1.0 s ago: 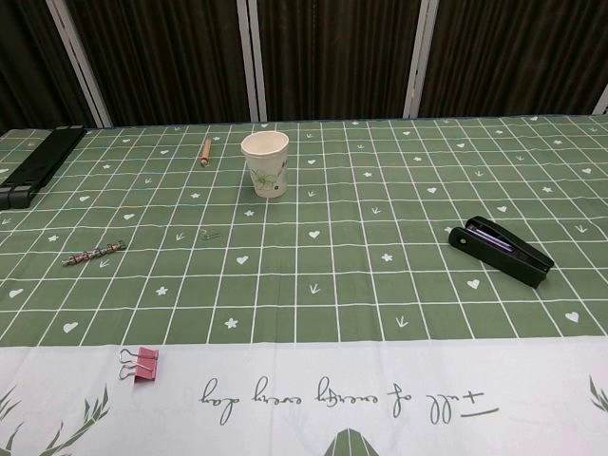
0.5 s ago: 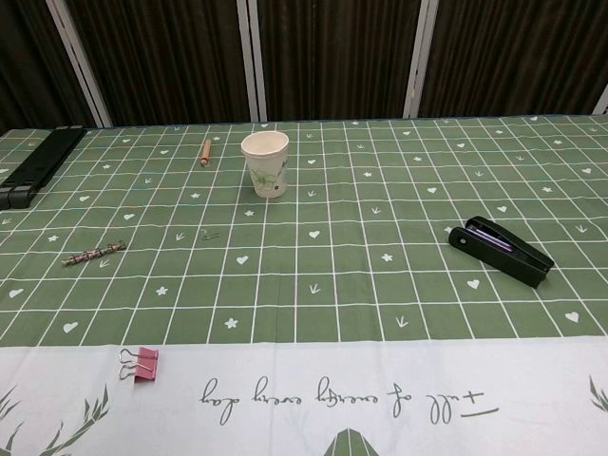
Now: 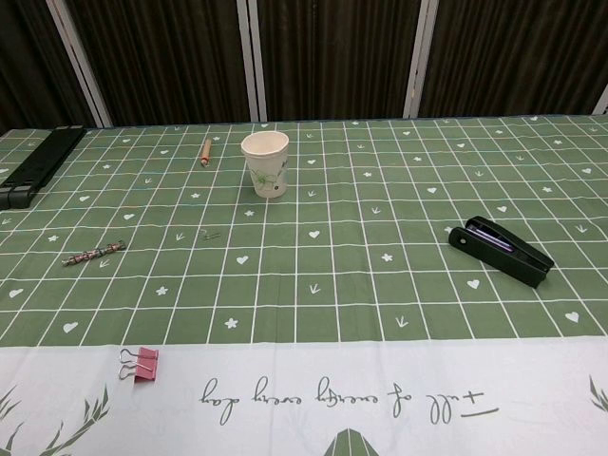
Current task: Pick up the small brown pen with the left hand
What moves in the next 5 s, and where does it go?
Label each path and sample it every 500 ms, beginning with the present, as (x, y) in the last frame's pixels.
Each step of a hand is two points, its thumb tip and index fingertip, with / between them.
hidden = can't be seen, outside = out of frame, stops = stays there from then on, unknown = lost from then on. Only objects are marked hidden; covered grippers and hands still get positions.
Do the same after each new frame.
small brown beaded pen: (94, 254) (94, 254) (94, 254) (94, 254) (94, 254) (94, 254) (93, 254) (94, 250) (101, 220) (108, 168) (128, 171)
left robot hand: outside outside (25, 243)/(26, 226) (26, 247)/(26, 232) (39, 256)/(40, 241) (56, 263)/(56, 249) (66, 272)/(66, 259) (67, 264)/(67, 256) (69, 222)/(71, 215) (78, 158)/(82, 151) (100, 158)/(106, 151)

